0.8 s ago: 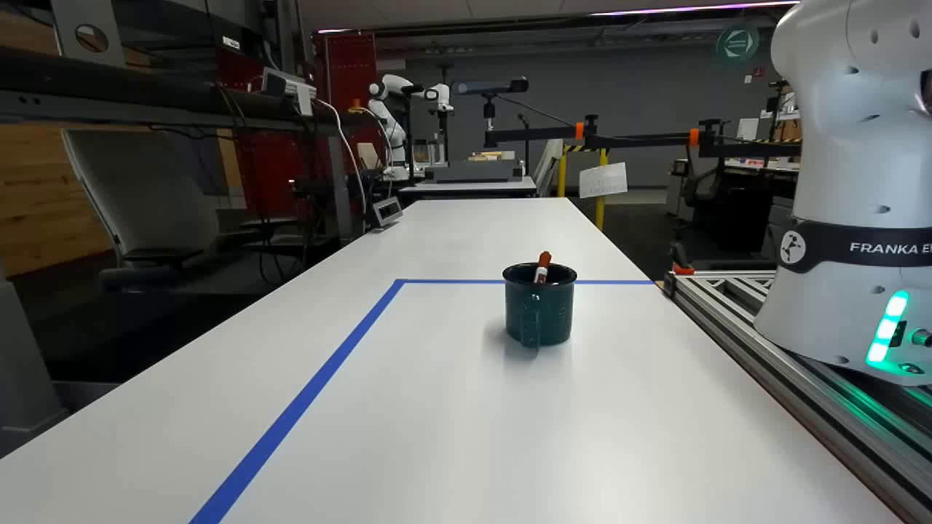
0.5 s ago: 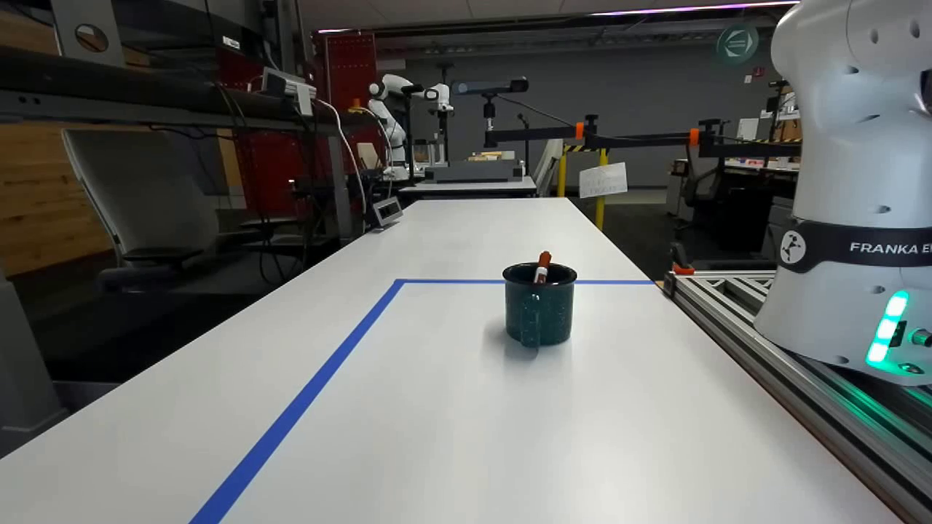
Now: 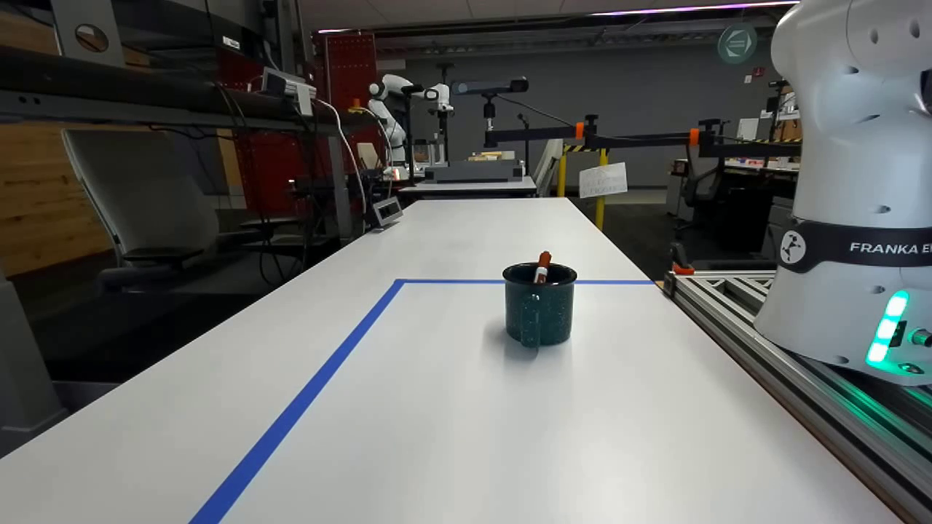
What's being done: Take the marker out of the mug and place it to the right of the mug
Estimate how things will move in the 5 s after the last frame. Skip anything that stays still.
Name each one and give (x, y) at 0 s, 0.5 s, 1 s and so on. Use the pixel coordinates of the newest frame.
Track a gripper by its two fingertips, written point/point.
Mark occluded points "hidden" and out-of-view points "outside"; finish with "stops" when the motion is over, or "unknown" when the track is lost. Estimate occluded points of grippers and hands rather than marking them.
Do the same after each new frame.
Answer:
gripper: outside outside (521, 71)/(560, 55) (503, 126)/(549, 131) (508, 161)/(552, 173) (523, 192)/(565, 205) (516, 205)/(559, 220) (522, 216)/(566, 231) (522, 230)/(556, 242) (525, 250)/(549, 258) (529, 263)/(551, 269)

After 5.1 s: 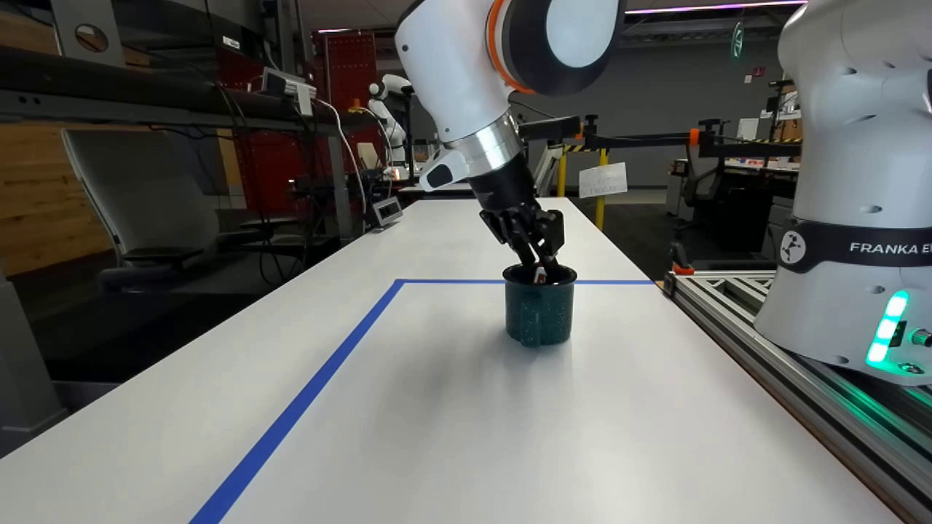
marker with red-brown cap: (536, 290) (536, 290) (534, 290) (534, 287) (534, 250) (507, 199) (458, 229) (460, 275) (467, 298) stops
gripper: (529, 264)/(551, 270) (527, 268)/(542, 271) (533, 277)/(545, 279) (533, 276)/(543, 278) (533, 240)/(543, 241) (512, 189)/(520, 189) (461, 219)/(467, 222) (464, 278)/(469, 282) (472, 293)/(476, 298) (481, 275)/(496, 287) (461, 219)/(488, 233)

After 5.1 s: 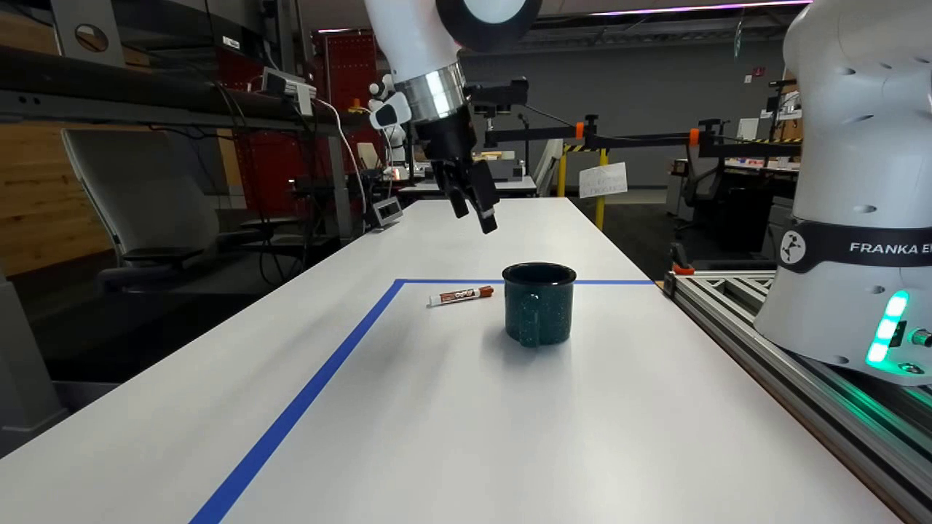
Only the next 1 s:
gripper: (463, 216)/(489, 230) (488, 237)/(508, 247) (473, 232)/(490, 252)

